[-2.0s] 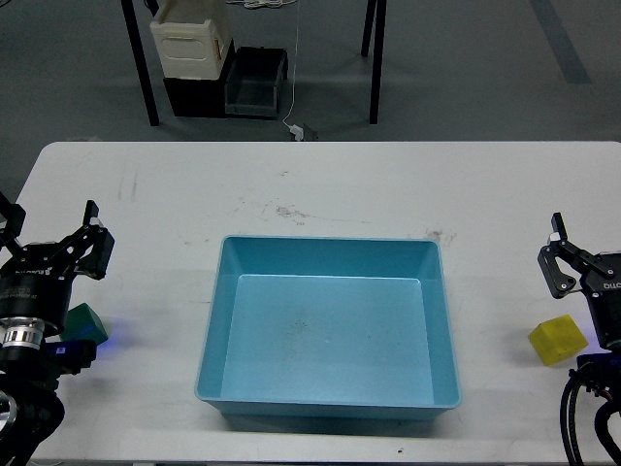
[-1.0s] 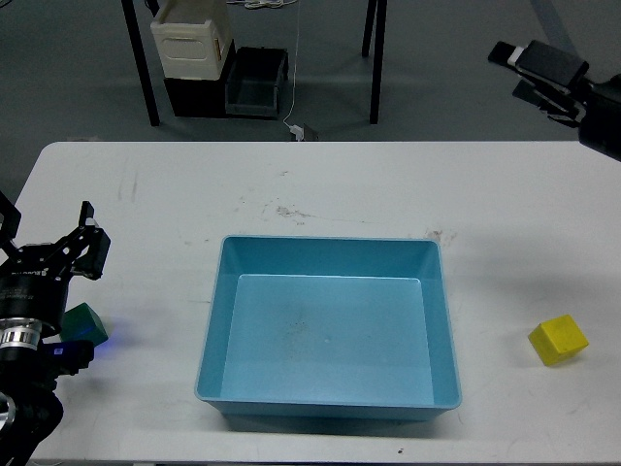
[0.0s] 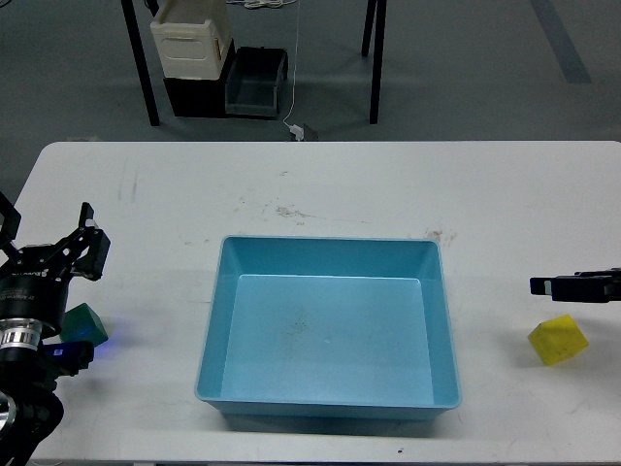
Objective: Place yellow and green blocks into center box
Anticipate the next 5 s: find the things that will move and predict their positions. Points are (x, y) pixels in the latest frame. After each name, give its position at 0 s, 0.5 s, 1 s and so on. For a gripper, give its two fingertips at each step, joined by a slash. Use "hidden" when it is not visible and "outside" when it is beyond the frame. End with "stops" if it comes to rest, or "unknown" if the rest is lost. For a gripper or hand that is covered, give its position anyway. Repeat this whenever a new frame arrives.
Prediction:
yellow block: (558, 340) (558, 340) (558, 340) (557, 340) (554, 322) (538, 165) (422, 85) (382, 208) (351, 315) (371, 334) (373, 335)
left gripper: (0, 192)/(86, 205) (0, 194)/(88, 205) (0, 196)/(90, 205) (0, 199)/(87, 210) (0, 199)/(86, 210) (0, 195)/(85, 208) (0, 195)/(85, 207) (0, 193)/(80, 203) (0, 191)/(76, 200) (0, 182)/(61, 191) (0, 162)/(41, 170)
right gripper: (532, 286)/(541, 282) (538, 311)/(551, 299) (547, 344)/(565, 323) (538, 344)/(562, 328) (543, 328)/(563, 314) (529, 173)/(549, 159) (416, 104)/(441, 70) (380, 228)/(391, 189) (354, 337)/(350, 294) (367, 347)/(371, 308) (278, 208)/(301, 147)

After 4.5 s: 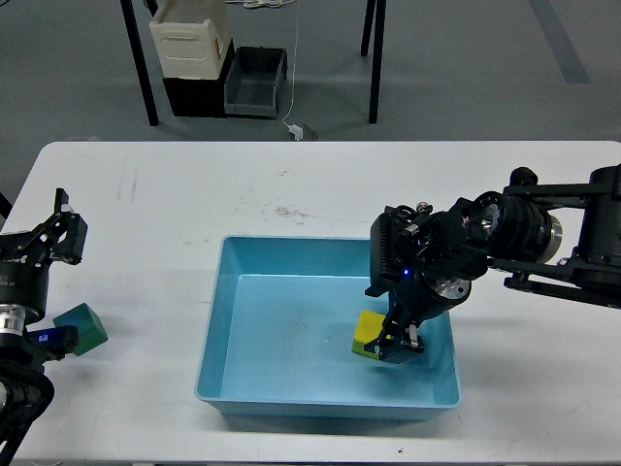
green block: (81, 329) (81, 329) (81, 329) (81, 329) (81, 329) (81, 329) (81, 329) (81, 329) (89, 287) (141, 176) (223, 221)
left gripper: (0, 182)/(60, 190) (0, 160)/(40, 169) (0, 71)/(5, 90) outside (47, 97)/(65, 140) (109, 258)/(139, 302) (83, 290)/(109, 335) (72, 302)/(88, 343) (77, 272)/(96, 301) (128, 164)/(143, 193) (211, 207)/(223, 240)
right gripper: (368, 348)/(373, 309) (272, 200)/(297, 137) (273, 65)/(315, 46) (492, 50)/(532, 8) (581, 113)/(615, 69) (609, 181)/(619, 143) (609, 190)/(619, 152) (609, 194)/(619, 155) (611, 198)/(619, 159) (617, 205)/(619, 167) (615, 208)/(619, 170)

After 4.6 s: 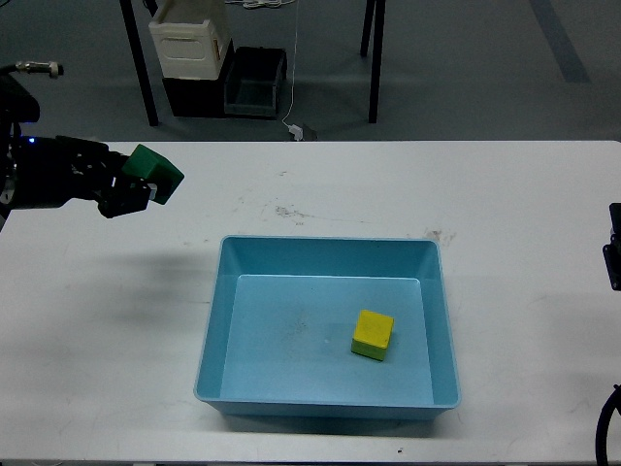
green block: (152, 175) (233, 227) (309, 278) (309, 305) (302, 308) (295, 301) (298, 300) (301, 303) stops
left gripper: (139, 163)/(154, 192) (221, 213)/(233, 247) (299, 262)/(307, 299) (302, 288)/(309, 326) (295, 291)/(302, 329) (289, 285)/(296, 323) (297, 277)/(307, 317) (325, 250)/(348, 292) (283, 136)/(307, 159) (114, 79)/(184, 131) (63, 154)/(142, 178)
right gripper: (617, 206)/(619, 167) (615, 209)/(619, 170) (613, 212)/(619, 173) (610, 211)/(619, 172) (600, 211)/(619, 172) (589, 212)/(619, 174) (574, 210)/(615, 172) (556, 202)/(599, 163) (529, 180)/(606, 144) (519, 215)/(604, 194) (525, 245)/(606, 231)

